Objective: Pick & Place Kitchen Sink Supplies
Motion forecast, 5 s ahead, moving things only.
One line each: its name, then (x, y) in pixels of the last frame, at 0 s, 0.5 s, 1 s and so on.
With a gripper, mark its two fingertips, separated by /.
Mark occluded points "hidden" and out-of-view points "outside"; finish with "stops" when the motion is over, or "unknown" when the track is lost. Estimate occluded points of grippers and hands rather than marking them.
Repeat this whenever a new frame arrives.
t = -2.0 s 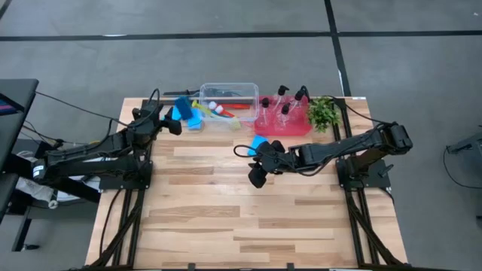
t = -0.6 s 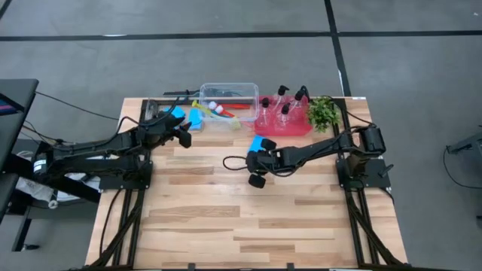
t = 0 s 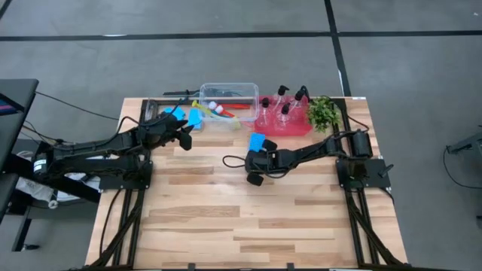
blue sponge: (256, 144) (258, 146) (258, 146) (257, 146) (257, 146) (256, 147) (255, 153) (246, 157) (238, 162) (225, 166) (219, 168)
left gripper: (194, 125)/(188, 120) (197, 128)/(191, 123) (198, 131)/(193, 127) (198, 132)/(194, 128) (199, 133)/(194, 129) (199, 133)/(194, 129) (199, 133)/(194, 129) (202, 139)/(198, 133) (204, 145)/(202, 138) (206, 153)/(205, 145) (205, 159)/(206, 150)
right gripper: (251, 157)/(260, 151) (251, 160)/(261, 157) (252, 162)/(260, 158) (251, 157)/(259, 152) (251, 156)/(259, 152) (253, 156)/(258, 152) (252, 162)/(257, 159) (245, 167)/(249, 163) (237, 171)/(241, 168) (227, 176)/(230, 172) (223, 177)/(226, 173)

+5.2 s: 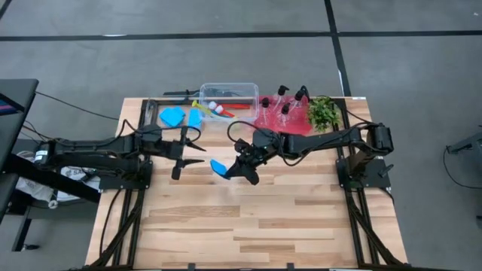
blue sponge: (220, 169) (220, 168) (220, 166) (220, 166) (220, 162) (220, 144) (190, 104) (178, 99) (178, 105) (186, 112) (190, 116)
left gripper: (205, 161)/(206, 151) (216, 169)/(220, 160) (218, 169)/(221, 163) (217, 167)/(219, 164) (216, 163)/(219, 159) (218, 146)/(218, 142) (190, 107)/(187, 105) (179, 100)/(175, 98) (180, 105)/(175, 103) (181, 112)/(176, 105) (185, 117)/(181, 109)
right gripper: (224, 177)/(227, 172) (224, 175)/(227, 171) (224, 172)/(226, 168) (224, 172)/(226, 167) (224, 174)/(225, 164) (232, 188)/(231, 180) (234, 187)/(234, 180) (233, 182)/(234, 176) stops

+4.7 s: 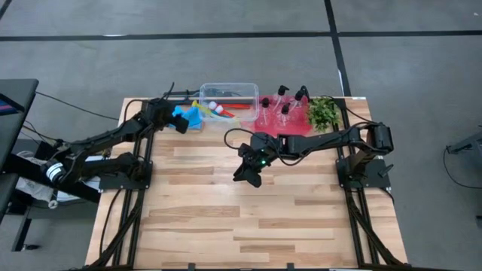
left gripper: (182, 115)/(177, 106) (187, 118)/(183, 111) (187, 123)/(184, 116) (184, 129)/(182, 122) (188, 141)/(186, 134) (191, 145)/(188, 138) (191, 145)/(188, 138) (191, 146)/(188, 139) (193, 148)/(190, 141) stops
right gripper: (233, 181)/(233, 175) (233, 178)/(234, 172) (233, 171)/(234, 165) (233, 161)/(234, 154) (247, 152)/(248, 145) (272, 151)/(273, 143) (294, 155)/(293, 148) (301, 158)/(300, 152) stops

